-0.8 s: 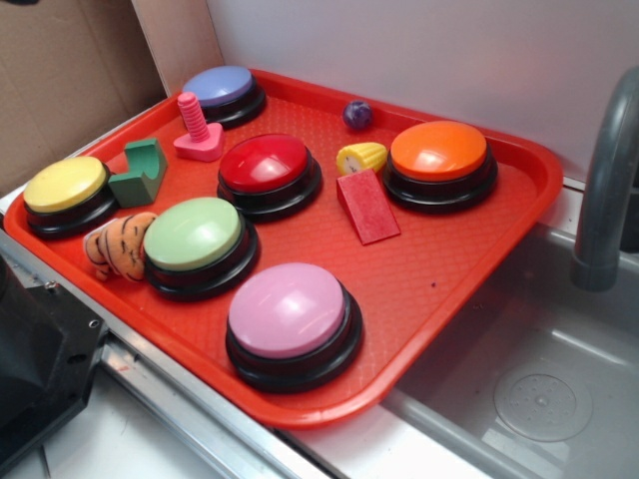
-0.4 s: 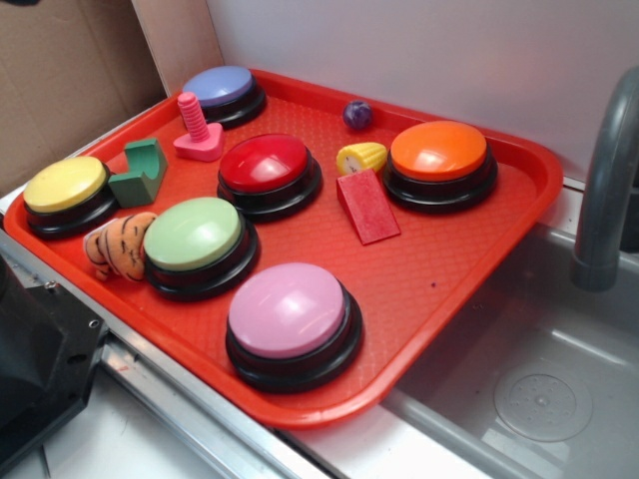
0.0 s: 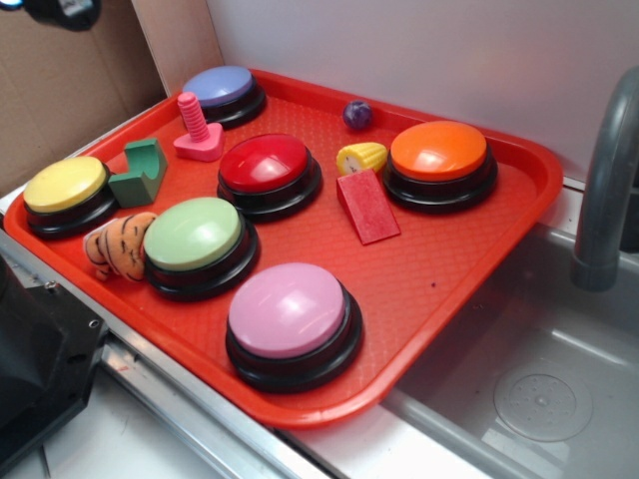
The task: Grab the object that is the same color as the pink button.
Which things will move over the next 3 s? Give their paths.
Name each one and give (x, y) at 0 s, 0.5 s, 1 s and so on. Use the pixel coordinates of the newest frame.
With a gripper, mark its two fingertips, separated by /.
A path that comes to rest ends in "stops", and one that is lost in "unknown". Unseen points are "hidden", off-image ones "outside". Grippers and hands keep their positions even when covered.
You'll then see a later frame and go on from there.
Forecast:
pink toy bolt: (198, 132) (198, 132) (198, 132) (198, 132) (193, 127) (187, 122) (181, 117)
robot's right gripper: (27, 10)/(84, 24) (90, 33)/(157, 42) (123, 65)/(193, 68) (129, 104)/(199, 104) (152, 123)/(218, 123) (164, 134)/(213, 134) (170, 128)/(204, 129)

